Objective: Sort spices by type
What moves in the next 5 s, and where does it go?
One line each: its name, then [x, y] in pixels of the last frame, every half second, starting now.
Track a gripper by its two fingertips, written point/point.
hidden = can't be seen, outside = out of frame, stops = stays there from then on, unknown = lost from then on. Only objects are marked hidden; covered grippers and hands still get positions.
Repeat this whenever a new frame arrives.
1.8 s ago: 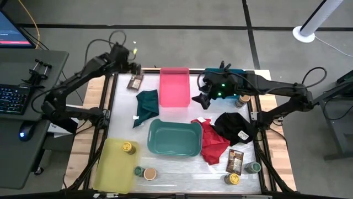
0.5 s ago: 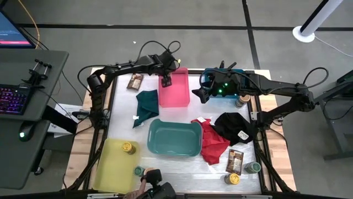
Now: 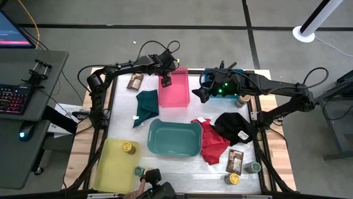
dark spice jar with tan lid: [242, 100] [242, 100] [242, 100] [242, 100] [242, 100] [242, 100] [242, 100] [242, 100] [241, 100] [237, 99] [219, 102]
robot's left gripper: [165, 69]/[168, 78] [165, 67]/[168, 76] [163, 66]/[168, 74] [164, 67]/[168, 75] [162, 64]/[169, 75] [168, 63]/[174, 74] [170, 82]/[174, 93] [165, 82]/[171, 91] [165, 80]/[171, 87] [169, 83]/[173, 93] [171, 84]/[176, 94]
robot's right gripper: [192, 91]/[201, 85] [192, 91]/[201, 85] [192, 91]/[201, 85] [192, 91]/[201, 85] [192, 91]/[201, 85] [201, 82]/[211, 78] [228, 94]/[238, 90] [246, 97]/[246, 97] [247, 95]/[247, 95] [240, 96]/[240, 96] [221, 101]/[221, 101]

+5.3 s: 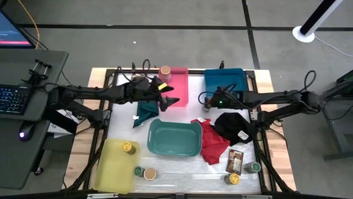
dark spice jar with tan lid: [208, 104] [196, 109] [183, 109] [177, 110] [176, 110] [176, 110] [176, 110] [175, 111] [175, 108] [176, 70] [175, 70]
robot's left gripper: [174, 89]/[180, 99] [179, 100]/[182, 111] [178, 99]/[180, 113] [170, 104]/[171, 118] [176, 102]/[177, 116] [178, 103]/[180, 116] [178, 104]/[180, 112] [176, 103]/[177, 115] [178, 101]/[179, 110] [174, 65]/[179, 72] [172, 65]/[177, 71]
robot's right gripper: [210, 103]/[210, 103] [197, 107]/[197, 107] [184, 108]/[184, 108] [183, 96]/[183, 96] [199, 87]/[199, 87] [200, 88]/[200, 88] stops

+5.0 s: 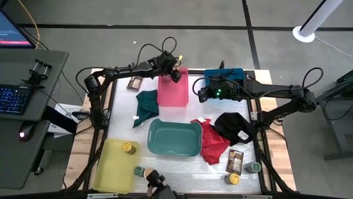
robot's left gripper: [172, 65]/[177, 71] [170, 63]/[177, 70] [169, 60]/[176, 68] [154, 107]/[157, 117] [146, 140]/[143, 154] [153, 157]/[148, 172] [153, 161]/[148, 175] [152, 164]/[146, 177] [154, 163]/[148, 176] [154, 163]/[149, 175] [152, 155]/[149, 165]
robot's right gripper: [201, 89]/[201, 89] [201, 89]/[201, 89] [207, 101]/[207, 101] [208, 115]/[208, 115] [206, 111]/[206, 111] [206, 111]/[207, 111] [209, 112]/[209, 112] stops

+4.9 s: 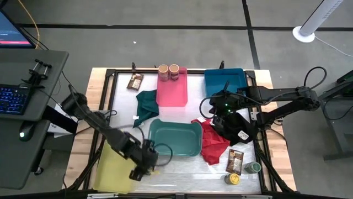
robot's left gripper: [152, 160]/[149, 169] [168, 100]/[168, 111] [165, 77]/[168, 84] [166, 75]/[170, 82] [166, 72]/[171, 81] [172, 73]/[177, 82] [166, 71]/[170, 82] [149, 58]/[154, 70] stops
robot's right gripper: [210, 112]/[210, 112] [209, 112]/[209, 112] [207, 109]/[207, 109] [206, 106]/[206, 106] [206, 106]/[206, 106] [206, 112]/[206, 112] [211, 138]/[211, 130] [230, 175]/[233, 164] [231, 183]/[242, 177] [230, 183]/[241, 178] [227, 183]/[239, 179]

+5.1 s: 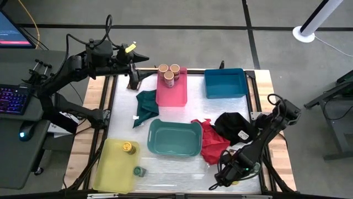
spice jar with yellow lid: [232, 179] hidden hidden [238, 76] [237, 76] stops
robot's left gripper: [149, 59]/[153, 71] [149, 59]/[153, 71] [138, 52]/[144, 64] [144, 62]/[149, 73] [147, 67]/[153, 78] [147, 67]/[153, 77] [147, 67]/[153, 77] [143, 70]/[149, 82] [141, 106]/[144, 117] [126, 126]/[126, 139] [128, 137]/[124, 150]
robot's right gripper: [227, 183]/[238, 179] [231, 185]/[238, 180] [214, 130]/[220, 124] [228, 77]/[235, 74] [234, 78]/[241, 77] [232, 82]/[238, 81] [231, 82]/[239, 81] [234, 74]/[243, 72] [222, 72]/[230, 69] [213, 80]/[220, 75] [211, 84]/[218, 78]

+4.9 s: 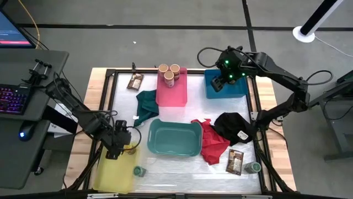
spice jar with yellow lid: [129, 148] [129, 148] [130, 149] [136, 137] [149, 108] [173, 95] [181, 93] [181, 92] [190, 92] [206, 88] [223, 78]
robot's left gripper: [127, 136]/[124, 149] [129, 141]/[124, 154] [131, 143]/[126, 155] [128, 146]/[126, 153] [143, 103]/[143, 112] [172, 88]/[173, 94] [178, 88]/[179, 94] [178, 87]/[179, 94] [177, 88]/[178, 97] [162, 87]/[164, 96] [157, 91]/[158, 97]
robot's right gripper: [211, 84]/[218, 78] [211, 84]/[218, 78] [211, 84]/[218, 78] [211, 84]/[218, 78] [198, 90]/[200, 83] [188, 98]/[189, 86] [178, 103]/[180, 91] [176, 100]/[178, 91] [182, 100]/[183, 92] [205, 95]/[208, 87] [215, 84]/[222, 81]

